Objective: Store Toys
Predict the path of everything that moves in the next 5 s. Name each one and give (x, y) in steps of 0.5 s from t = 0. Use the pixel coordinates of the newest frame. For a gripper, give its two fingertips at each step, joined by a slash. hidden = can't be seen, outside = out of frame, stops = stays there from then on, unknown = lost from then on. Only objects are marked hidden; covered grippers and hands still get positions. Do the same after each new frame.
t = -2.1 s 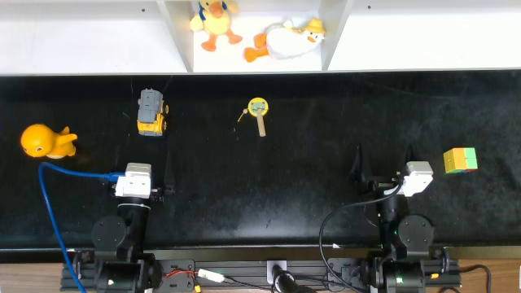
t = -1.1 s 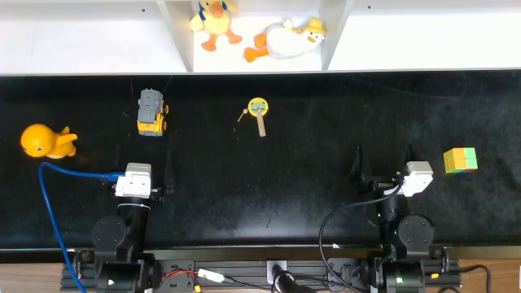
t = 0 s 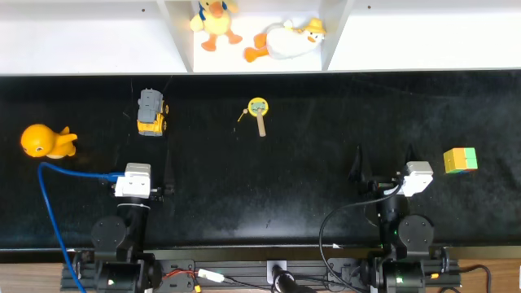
robot's left gripper: (120, 146)/(165, 150) (74, 148)/(129, 143) (19, 115)/(83, 101) outside/(29, 91) outside/(44, 97) outside/(40, 113) (7, 150)/(49, 125) (16, 148)/(57, 127) (14, 154)/(55, 134) (21, 151)/(60, 134) (24, 152)/(57, 138)

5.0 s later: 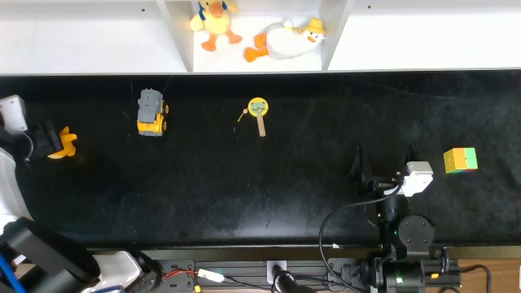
orange dinosaur toy: (48, 142) (47, 142) (48, 140) (49, 120) (49, 87) (50, 70) (50, 64) (50, 58) (48, 58) (44, 55) (44, 53)
robot's left gripper: (24, 152)/(57, 138) (24, 149)/(51, 138) (30, 145)/(46, 139) (30, 130)/(36, 127) (32, 93)/(37, 92) (45, 79)/(49, 78) (42, 70)/(47, 69) (46, 66)/(51, 65) (37, 65)/(42, 64) (39, 67)/(43, 66) (37, 63)/(41, 61)

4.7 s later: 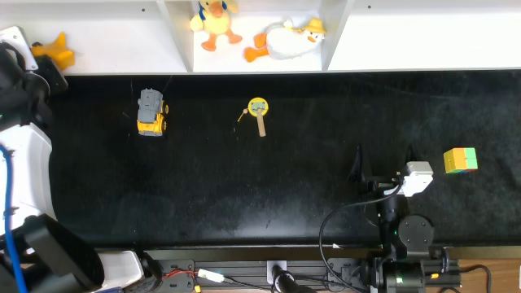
robot's left gripper: (36, 64)/(40, 62) (39, 68)/(44, 66) (30, 66)/(34, 64) (35, 67)/(39, 66) (31, 58)/(43, 53) (23, 60)/(55, 47) (20, 62)/(61, 46) (8, 63)/(53, 46) (14, 93)/(60, 74) (36, 117)/(85, 101) (99, 123)/(144, 117)

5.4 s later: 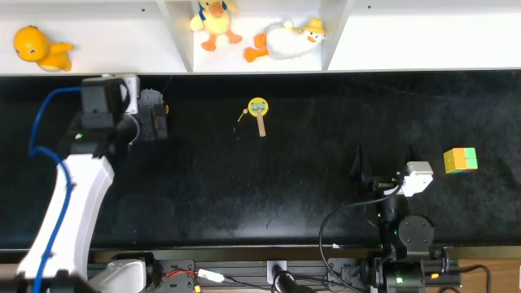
yellow and grey toy truck: (151, 113) (151, 113) (151, 113) (151, 113) (151, 113) (151, 114) (145, 108) (140, 90) (134, 72) (123, 61) (125, 55)
robot's left gripper: (120, 118)/(161, 114) (139, 118)/(177, 116) (135, 116)/(172, 114) (134, 113)/(164, 110) (140, 114)/(161, 112) (141, 114)/(161, 112) (134, 111)/(154, 109) (122, 82)/(143, 80) (126, 69)/(147, 67) (107, 57)/(127, 53) (110, 51)/(131, 48)

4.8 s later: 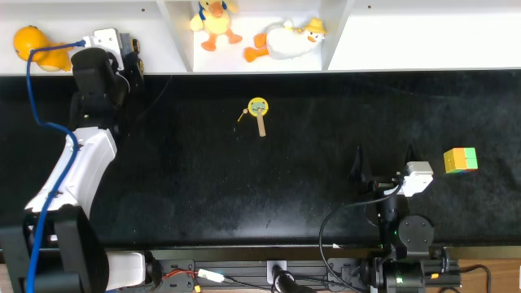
yellow and grey toy truck: (125, 60) (124, 47) stops
robot's left gripper: (112, 57)/(132, 54) (111, 45)/(132, 43) (113, 45)/(133, 42) (110, 45)/(137, 43) (104, 46)/(144, 42) (99, 61)/(142, 57) (99, 90)/(145, 88) (96, 137)/(146, 135) (99, 157)/(148, 154) (100, 161)/(149, 158) (92, 162)/(142, 157)

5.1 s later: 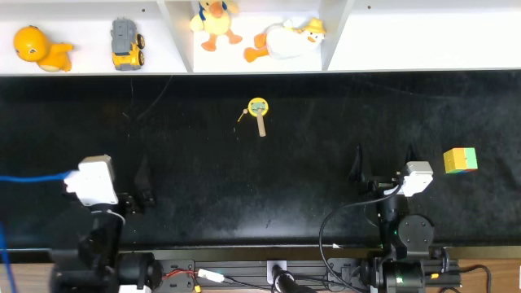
robot's left gripper: (95, 163)/(144, 158) (116, 159)/(157, 153) (115, 153)/(156, 149) stops
robot's right gripper: (361, 145)/(403, 145) (361, 145)/(403, 145) (361, 145)/(403, 145) (361, 144)/(403, 145) (361, 145)/(403, 145) (361, 145)/(403, 145) (348, 148)/(382, 145) (333, 158)/(356, 150) (325, 136)/(356, 128) (292, 108)/(326, 94) (259, 134)/(290, 114)

